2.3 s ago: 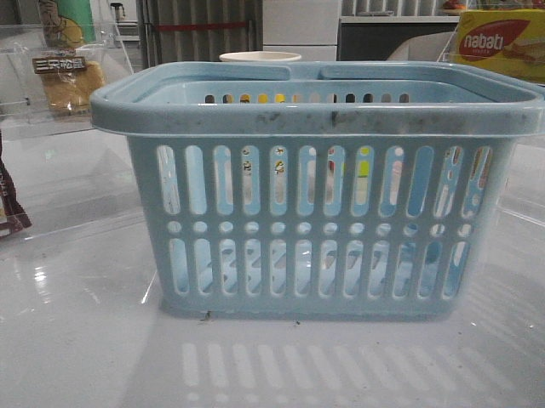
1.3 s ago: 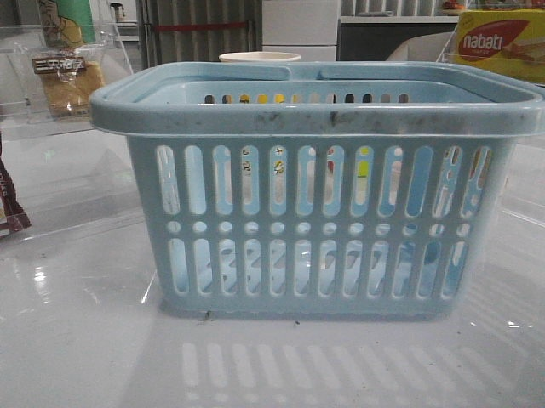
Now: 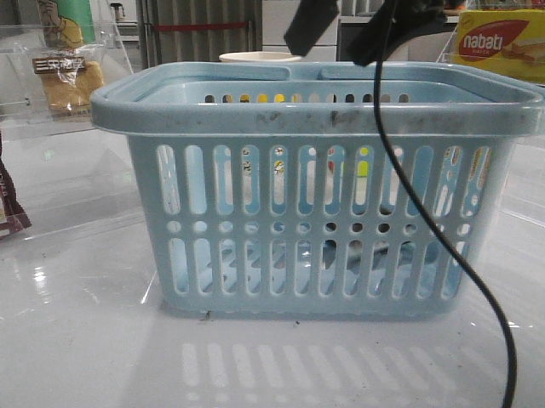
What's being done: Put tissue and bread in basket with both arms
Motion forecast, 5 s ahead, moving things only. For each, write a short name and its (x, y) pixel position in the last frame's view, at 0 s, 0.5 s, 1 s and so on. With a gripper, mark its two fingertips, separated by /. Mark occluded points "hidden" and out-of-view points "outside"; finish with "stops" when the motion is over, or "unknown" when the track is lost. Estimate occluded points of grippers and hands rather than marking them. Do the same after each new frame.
bread in clear wrapper: (66, 80) (66, 80) (66, 80) (67, 80) (68, 79) (69, 79) (144, 69) (220, 60) (276, 78) (267, 184) (266, 200)
black and white tissue pack: (364, 240) (361, 235) (358, 230) stops
left gripper: outside outside outside outside outside (69, 81)/(27, 85) (140, 61)/(107, 64) (211, 41)/(187, 43) (268, 25)/(243, 26) (276, 25)/(218, 22) outside

